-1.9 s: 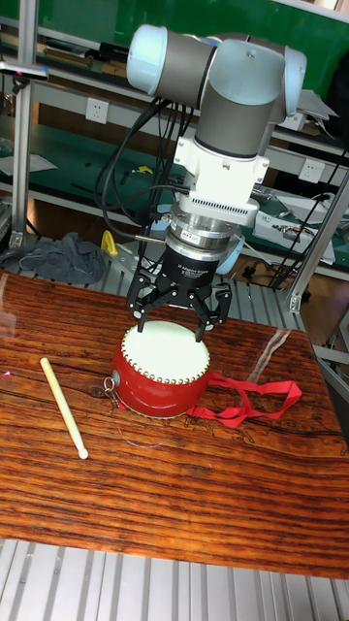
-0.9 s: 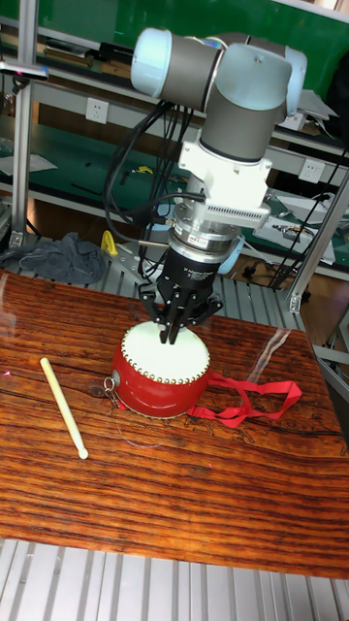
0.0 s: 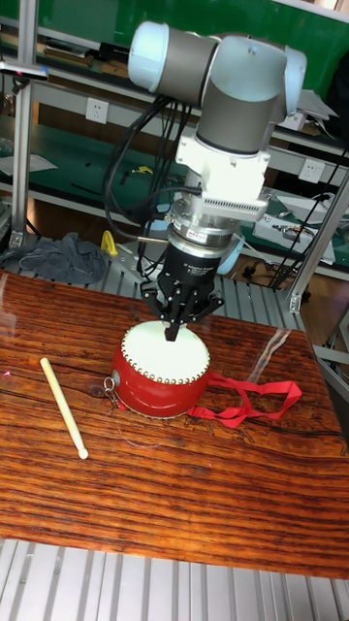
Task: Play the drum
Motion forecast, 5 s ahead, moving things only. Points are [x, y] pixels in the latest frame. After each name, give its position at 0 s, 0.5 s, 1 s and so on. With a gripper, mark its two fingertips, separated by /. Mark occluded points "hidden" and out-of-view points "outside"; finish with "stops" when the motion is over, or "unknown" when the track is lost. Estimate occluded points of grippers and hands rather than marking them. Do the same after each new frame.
black two-finger gripper: [168, 340]/[173, 341] [152, 335]/[157, 336] [137, 331]/[141, 331] [128, 330]/[133, 329] [125, 332]/[130, 330] [121, 337]/[126, 335] [116, 343]/[120, 341] [111, 349]/[115, 347] [106, 346]/[111, 345] [99, 346]/[104, 344] [92, 347]/[97, 345]

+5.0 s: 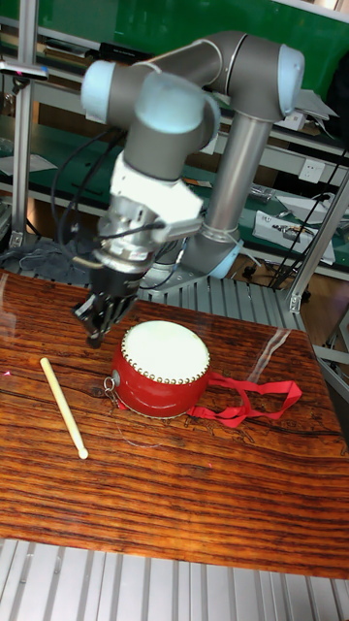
black two-finger gripper: [92, 347]/[97, 345] [77, 359]/[83, 357] [65, 370]/[78, 365] [56, 378]/[77, 370] [54, 379]/[75, 369] [50, 377]/[70, 367] [41, 378]/[59, 368] [43, 384]/[62, 375] [43, 386]/[61, 377] [44, 388]/[60, 380] [46, 391]/[58, 384]

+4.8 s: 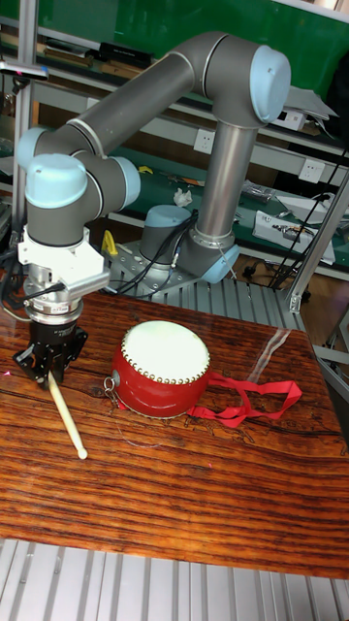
wooden drumstick: [63, 408] [65, 406] [68, 405] [69, 402] [72, 396] [76, 390] [80, 377] [86, 363] [95, 354] [102, 346] [105, 341]
black two-finger gripper: [45, 390]/[59, 383] [46, 392]/[58, 386] [46, 394]/[57, 388] [47, 391]/[58, 385] [50, 385]/[60, 379] [52, 380]/[63, 374] [54, 366]/[64, 360] [59, 354]/[67, 347] [68, 348]/[74, 340] [76, 342]/[81, 334] [79, 336]/[85, 329]

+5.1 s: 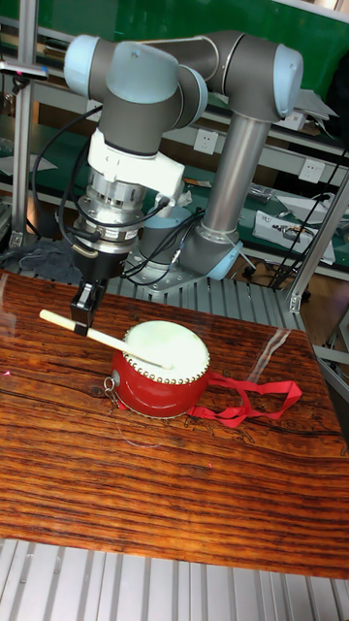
wooden drumstick: [106, 339] [105, 341] [105, 343] [105, 337] [104, 334] [98, 333] [90, 333] [82, 333] [87, 334] [93, 335] [98, 336]
black two-finger gripper: [80, 335]/[85, 327] [79, 337]/[84, 329] [78, 339]/[83, 331] [80, 334]/[83, 326] [81, 333]/[84, 325] [75, 332]/[79, 324] [67, 331]/[72, 323] [59, 330]/[64, 322] [63, 329]/[69, 322] [67, 329]/[75, 322] [71, 328]/[80, 321]

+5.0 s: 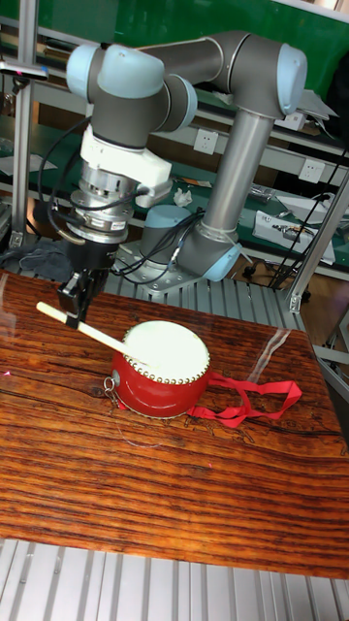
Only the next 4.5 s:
wooden drumstick: [98, 336] [99, 344] [101, 352] [101, 359] [99, 367] [96, 375] [94, 384] [91, 393] [88, 402] [86, 403]
black two-finger gripper: [71, 328]/[80, 321] [75, 332]/[84, 326] [78, 335]/[88, 331] [80, 339]/[91, 336] [80, 348]/[92, 345] [81, 356]/[92, 354] [79, 362]/[92, 361] [75, 368]/[91, 366] [71, 374]/[91, 372] [67, 373]/[89, 371]

